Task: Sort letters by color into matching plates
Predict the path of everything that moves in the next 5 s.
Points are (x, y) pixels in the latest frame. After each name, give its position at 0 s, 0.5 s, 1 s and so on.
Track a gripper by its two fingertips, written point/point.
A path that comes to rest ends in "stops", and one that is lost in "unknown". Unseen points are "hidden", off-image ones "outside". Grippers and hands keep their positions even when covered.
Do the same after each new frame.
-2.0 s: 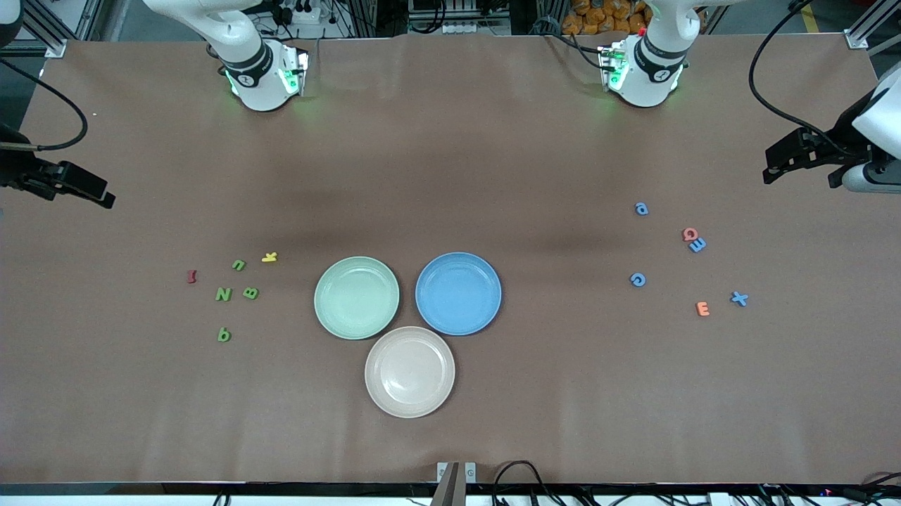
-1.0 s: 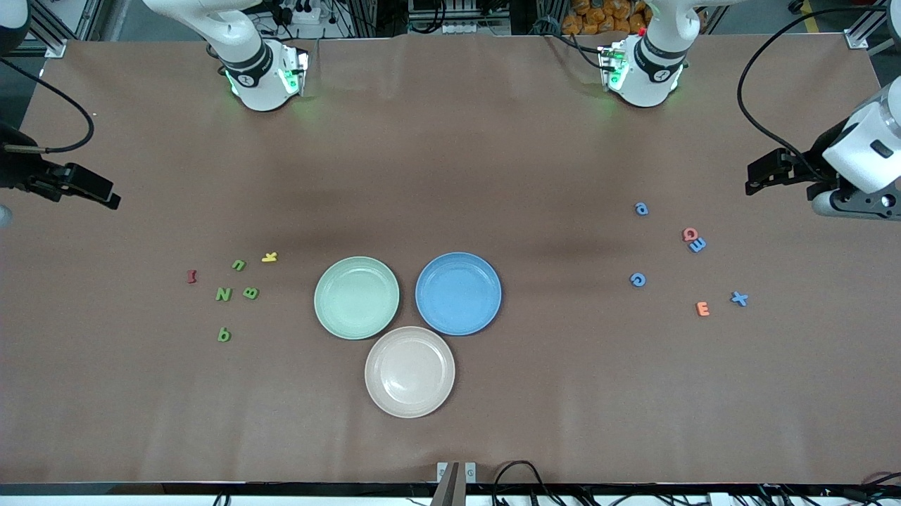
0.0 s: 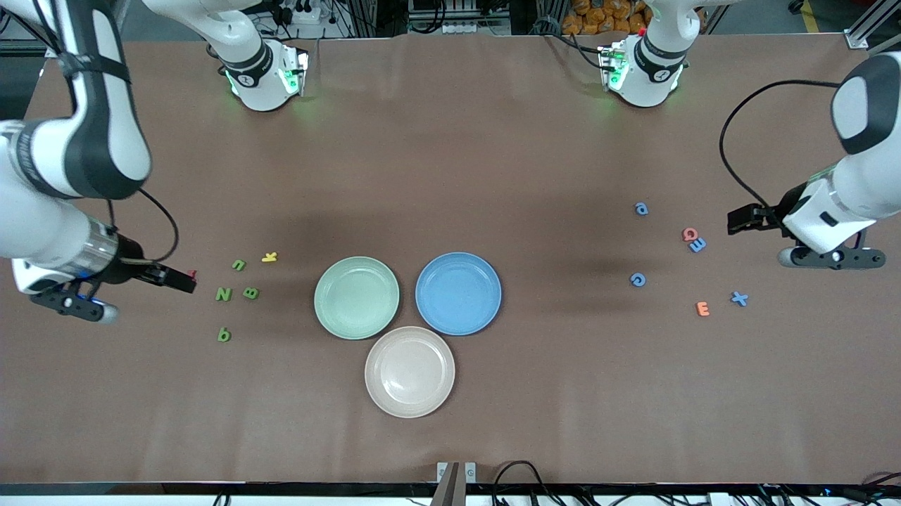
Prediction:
robot's left gripper: (731, 231)/(780, 232) (715, 256)/(760, 256) (737, 275)/(781, 281) (732, 280)/(772, 292) (739, 280)/(778, 295) (729, 289)/(766, 304) (726, 292)/(762, 306) (726, 293)/(759, 307) (735, 301)/(748, 306) (728, 307)/(742, 312) (710, 308)/(725, 311)
robot's right gripper: (152, 275)/(192, 287) (208, 289)/(241, 307) (230, 293)/(259, 313) (237, 290)/(264, 309) (235, 286)/(261, 305) (235, 287)/(260, 306) (243, 291)/(260, 303) (247, 294)/(257, 301) (245, 295)/(256, 301) (247, 300)/(260, 301) (284, 299)/(298, 297)

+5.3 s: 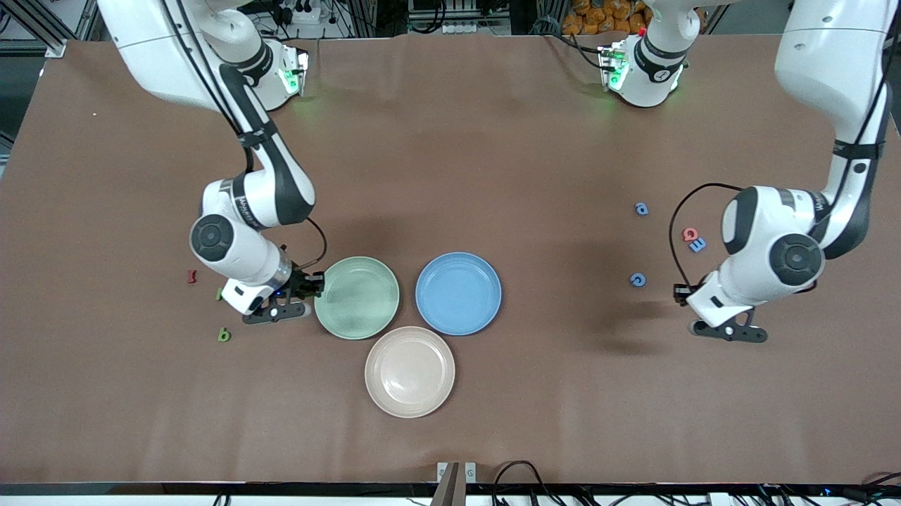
robot's left gripper: (684, 303)/(699, 305) (625, 294)/(640, 294) (578, 287)/(593, 285) (538, 275)/(553, 273) (500, 263)/(515, 260) (470, 264)/(484, 261) (456, 275)/(480, 270) (490, 292)/(528, 283) (576, 311)/(617, 303) (635, 304)/(677, 296) (637, 295)/(675, 286)
robot's right gripper: (304, 295)/(318, 293) (336, 287)/(350, 283) (328, 289)/(362, 281) (289, 306)/(327, 296) (232, 317)/(270, 312) (201, 316)/(237, 316) (199, 325)/(235, 326) (202, 331)/(238, 332) (208, 333)/(238, 333) (213, 334)/(236, 334) (218, 336)/(228, 336)

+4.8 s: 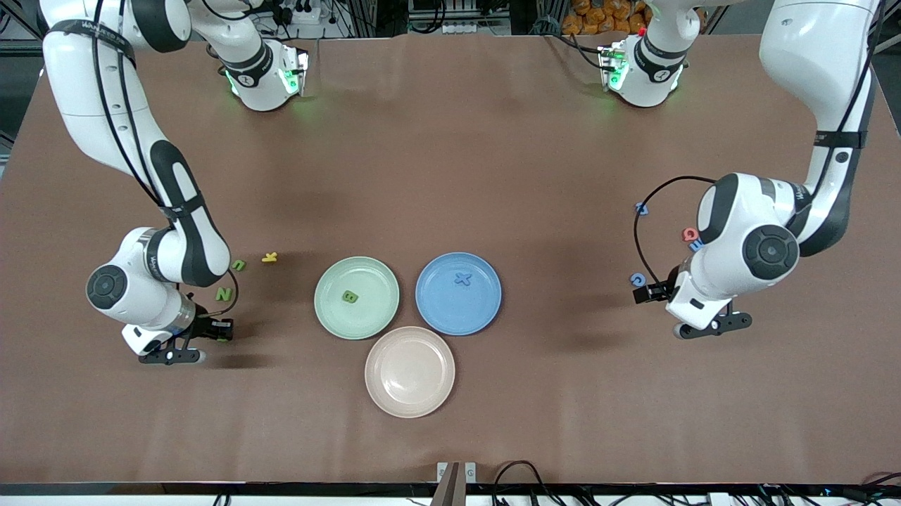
green lowercase letter b: (224, 335) hidden hidden hidden hidden (367, 295) stops
robot's left gripper: (642, 299)/(682, 290) (635, 292)/(669, 276) (634, 303)/(659, 278) (620, 297)/(642, 271) (628, 294)/(650, 269) (632, 301)/(651, 274) (630, 300)/(649, 273) (628, 297)/(645, 274) (633, 292)/(640, 282) (626, 295)/(633, 286) (606, 297)/(615, 287)
robot's right gripper: (216, 336)/(230, 335) (219, 336)/(229, 336) (233, 327)/(244, 327) (278, 317)/(288, 319) (336, 299)/(346, 301) (342, 292)/(363, 297) (281, 302)/(318, 306) (232, 313)/(270, 317) (211, 305)/(248, 305) (194, 296)/(229, 297) (198, 292)/(233, 293)

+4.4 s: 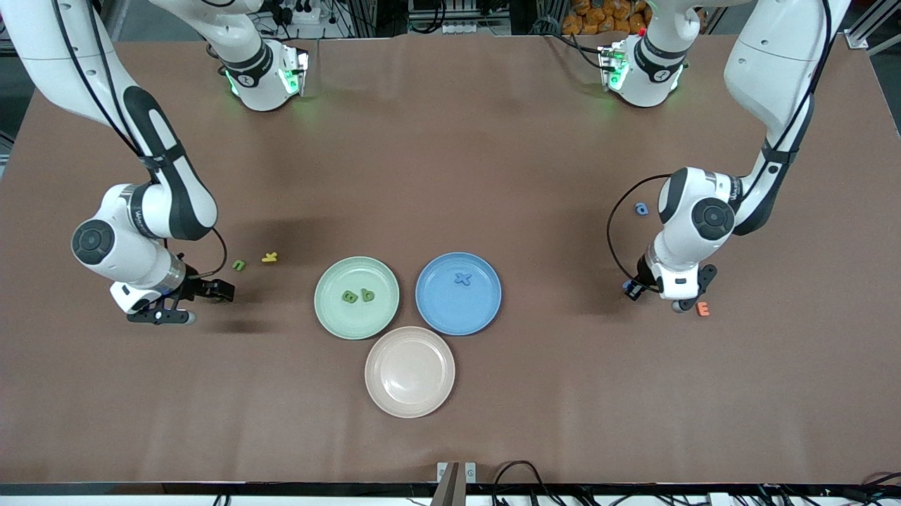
green letter N: hidden hidden hidden (224, 294) (224, 294) hidden hidden hidden hidden hidden (358, 274)
small rounded blue letter: (629, 287) hidden hidden hidden hidden hidden hidden (459, 268) stops
robot's left gripper: (628, 295)/(635, 285) (610, 297)/(618, 287) (583, 294)/(591, 284) (550, 288)/(559, 278) (510, 276)/(520, 266) (467, 263)/(477, 254) (442, 264)/(462, 252) (456, 280)/(487, 260) (522, 298)/(558, 279) (578, 304)/(617, 289) (626, 304)/(667, 293)
robot's right gripper: (194, 297)/(230, 298) (198, 292)/(233, 293) (201, 292)/(235, 293) (207, 293)/(235, 294) (214, 295)/(226, 295) (215, 298)/(227, 297) (224, 294)/(236, 294) (263, 295)/(274, 297) (303, 288)/(315, 290) (340, 277)/(352, 279) (329, 280)/(350, 284)

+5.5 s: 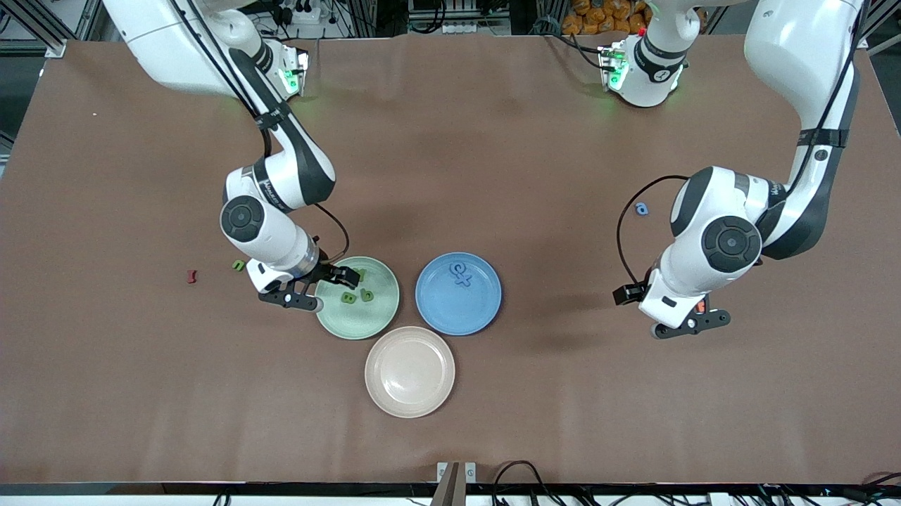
robot's left gripper: (624, 300)/(666, 291) (643, 299)/(685, 289) (655, 294)/(697, 285) (642, 269)/(684, 263) (634, 245)/(674, 242) (630, 239)/(667, 234) (633, 236)/(668, 227) (632, 226)/(664, 212) (628, 218)/(658, 204) (623, 217)/(651, 202) (619, 216)/(647, 201)
robot's right gripper: (317, 279)/(353, 285) (287, 293)/(324, 294) (245, 306)/(283, 302) (200, 310)/(239, 306) (180, 308)/(219, 306) (176, 304)/(214, 303) (177, 299)/(214, 303) (180, 294)/(215, 302) (184, 290)/(216, 302) (190, 281)/(221, 297) (202, 265)/(231, 281)

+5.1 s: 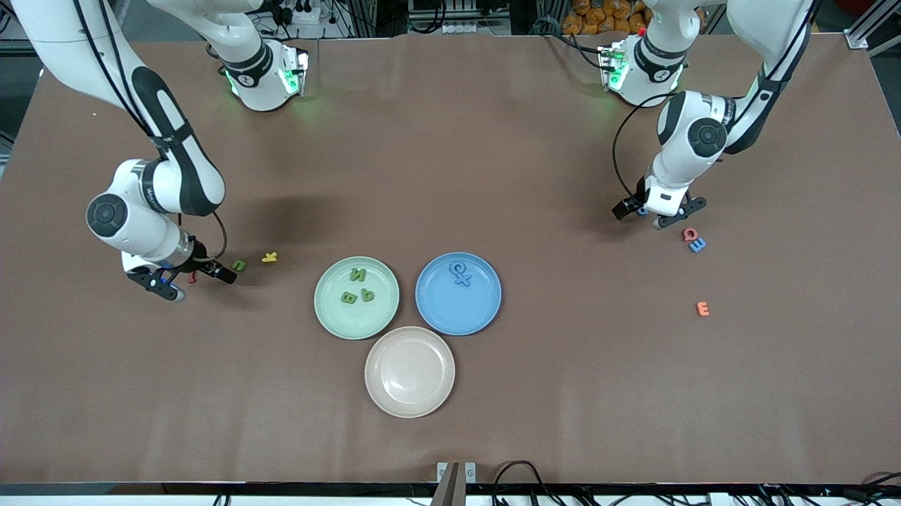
small rounded blue letter: (641, 208) (641, 208) (641, 208) (641, 208) hidden hidden hidden (652, 254) (662, 257) (671, 255) (672, 254)
robot's left gripper: (619, 217)/(646, 202) (620, 221)/(647, 206) (621, 221)/(647, 207) (629, 220)/(639, 214) (631, 221)/(639, 217) (637, 236)/(645, 231) (643, 250)/(651, 245) (647, 259)/(656, 254) (658, 262)/(669, 257) (665, 259)/(676, 253) (664, 258)/(675, 252)
robot's right gripper: (203, 263)/(232, 279) (213, 257)/(242, 271) (219, 257)/(248, 270) (223, 258)/(249, 270) (229, 260)/(246, 268) (234, 263)/(242, 266) (231, 264)/(240, 266) (223, 274)/(233, 274) (234, 283)/(244, 283) (257, 289)/(267, 289) (284, 287)/(294, 287)

